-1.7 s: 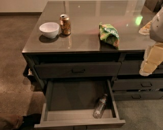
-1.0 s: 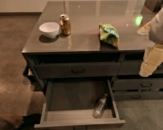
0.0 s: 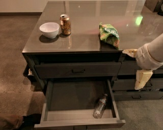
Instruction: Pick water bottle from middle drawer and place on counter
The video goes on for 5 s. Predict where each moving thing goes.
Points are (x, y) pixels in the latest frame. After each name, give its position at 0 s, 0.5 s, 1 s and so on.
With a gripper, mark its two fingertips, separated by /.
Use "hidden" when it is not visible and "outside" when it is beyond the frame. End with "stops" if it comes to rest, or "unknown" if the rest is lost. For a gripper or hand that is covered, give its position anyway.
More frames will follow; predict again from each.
robot gripper with yellow fingers: (123, 52)/(137, 89) (116, 58)/(135, 92) (113, 62)/(134, 94) (111, 68)/(132, 98) (106, 80)/(126, 106) (99, 87)/(119, 110) (96, 90)/(115, 111) (94, 92)/(112, 112) (93, 94)/(112, 113) (93, 95)/(111, 114) (91, 97)/(109, 116)

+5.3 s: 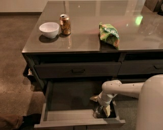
clear plastic water bottle: (100, 107) (100, 107) (98, 106) (98, 105) (100, 101) (106, 96) (113, 92) (118, 88) (123, 86) (125, 85) (125, 85)
robot gripper with yellow fingers: (90, 99)/(108, 117) (90, 103)/(103, 116) (92, 105)/(99, 113) (92, 105)/(99, 113) (94, 104)/(101, 111) (99, 100)/(107, 108) (105, 96)/(114, 104) (110, 93)/(120, 100) (115, 91)/(127, 98) (119, 91)/(128, 97) (119, 91)/(128, 96)

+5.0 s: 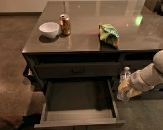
clear plastic water bottle: (125, 85) (125, 83) (126, 81) (121, 74) (116, 67) (107, 58) (90, 44) (83, 37) (82, 32) (79, 32) (79, 32)
robot gripper with yellow fingers: (119, 91)/(128, 96) (120, 91)/(128, 95) (121, 90)/(129, 95) (116, 84)/(124, 88) (111, 78)/(119, 81) (102, 69)/(111, 71) (87, 54)/(97, 56) (80, 45)/(91, 48) (77, 40)/(89, 43) (75, 39)/(87, 42) (73, 39)/(86, 42)

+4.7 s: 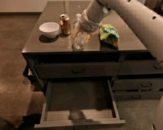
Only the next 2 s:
clear plastic water bottle: (79, 32) (79, 32) (78, 33) (71, 36) (54, 46)
robot gripper with yellow fingers: (74, 39)/(86, 42) (73, 39)/(85, 42) (71, 39)/(84, 43) (67, 36)/(85, 42) (59, 31)/(92, 41)

